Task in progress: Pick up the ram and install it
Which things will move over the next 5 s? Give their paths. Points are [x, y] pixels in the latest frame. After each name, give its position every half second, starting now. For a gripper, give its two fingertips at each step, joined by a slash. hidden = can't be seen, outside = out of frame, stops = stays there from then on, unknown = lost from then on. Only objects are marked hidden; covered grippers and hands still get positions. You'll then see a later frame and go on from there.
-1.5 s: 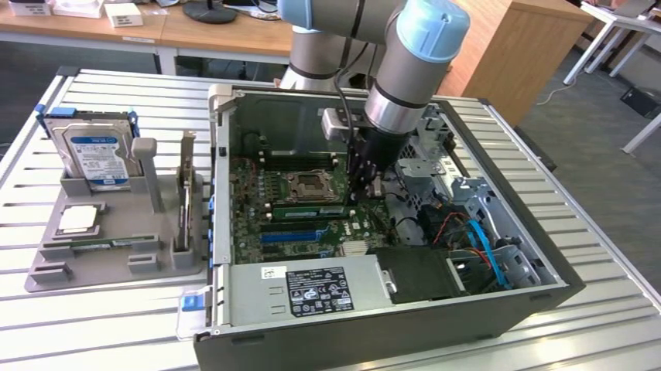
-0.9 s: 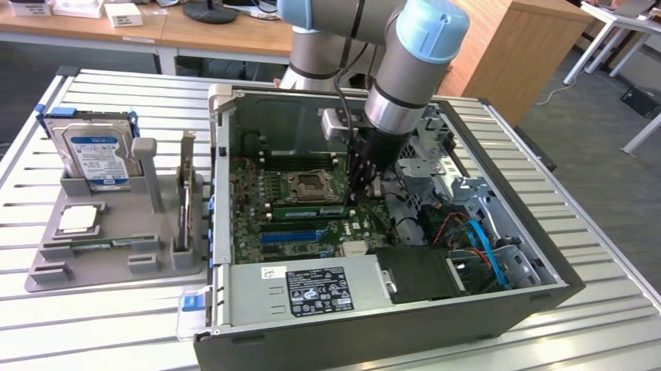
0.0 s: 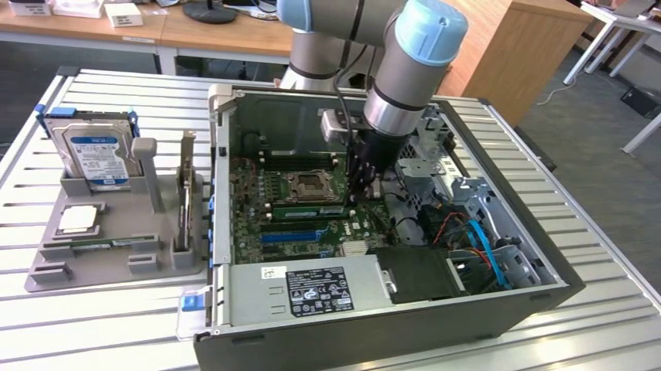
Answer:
gripper: [377, 209]/[377, 209] [377, 210]/[377, 210] [377, 210]/[377, 211] [377, 211]/[377, 211] [377, 211]/[377, 211] [377, 211]/[377, 211] [378, 206]/[378, 206] [379, 203]/[379, 203] [379, 203]/[379, 203] [368, 203]/[368, 203] [354, 203]/[354, 203]

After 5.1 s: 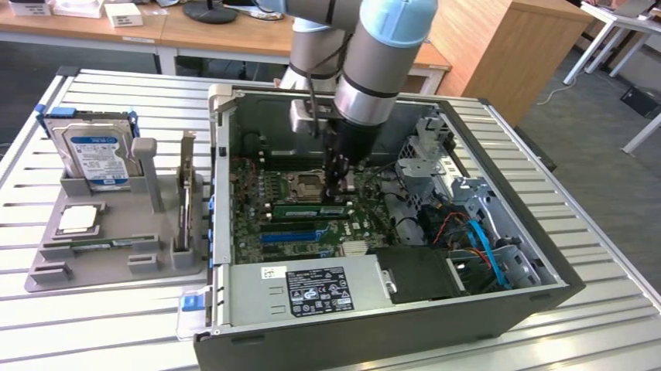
gripper: [351, 202]/[351, 203] [338, 202]/[338, 202] [330, 202]/[330, 202] [327, 202]/[327, 202] [327, 202]/[327, 202] stops

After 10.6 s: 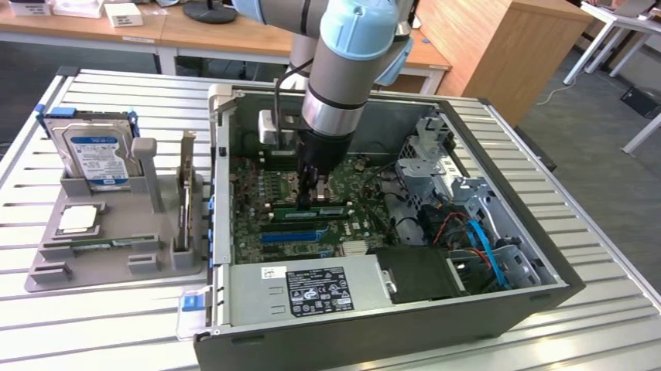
gripper: [326, 209]/[326, 209] [326, 209]/[326, 210] [326, 210]/[326, 210] [326, 206]/[326, 206] [327, 202]/[327, 202] [327, 198]/[327, 198] [327, 197]/[327, 197] [328, 197]/[328, 197] [331, 197]/[331, 197] [336, 197]/[336, 197] [343, 197]/[343, 197]

